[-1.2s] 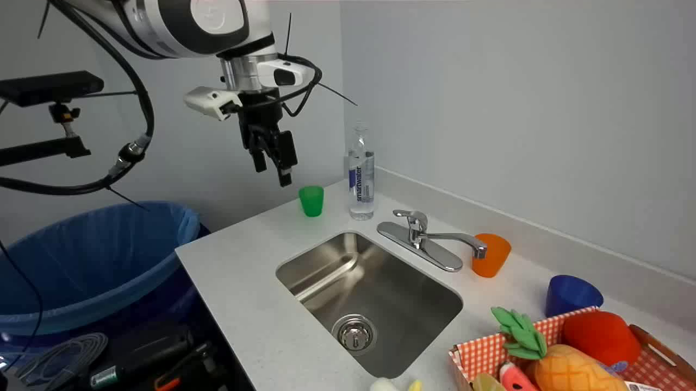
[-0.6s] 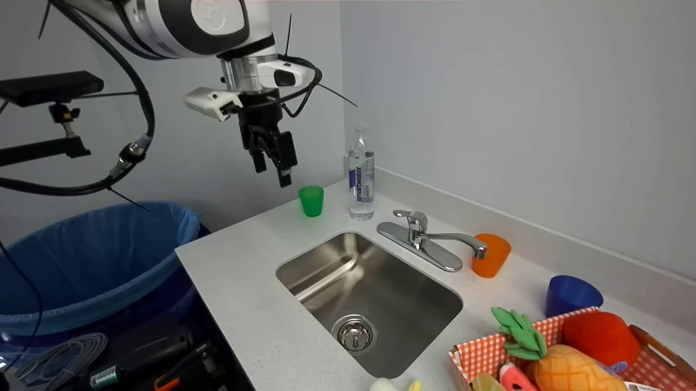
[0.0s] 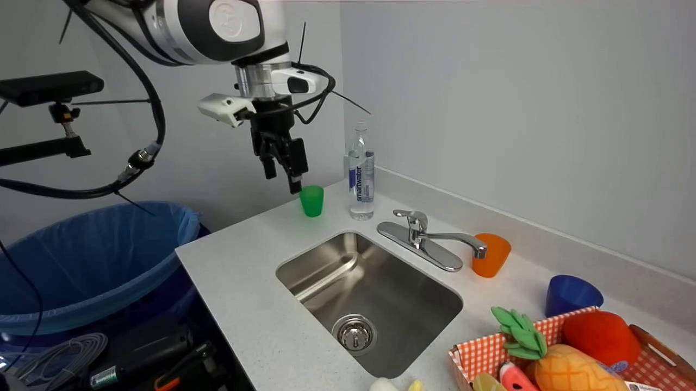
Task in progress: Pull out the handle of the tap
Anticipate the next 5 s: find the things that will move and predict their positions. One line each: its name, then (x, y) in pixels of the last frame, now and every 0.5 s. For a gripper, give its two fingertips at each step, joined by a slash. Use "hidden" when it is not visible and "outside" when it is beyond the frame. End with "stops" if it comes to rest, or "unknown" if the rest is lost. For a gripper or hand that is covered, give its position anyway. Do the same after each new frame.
gripper: (297, 192)/(274, 179) (336, 199)/(313, 185) (364, 201)/(340, 187) (364, 201)/(340, 187) (376, 219)/(352, 205) (397, 228)/(372, 213) (399, 231)/(382, 221) (401, 228)/(398, 227) (410, 212)/(407, 211) (416, 199)/(413, 198) (411, 197)/(408, 196)

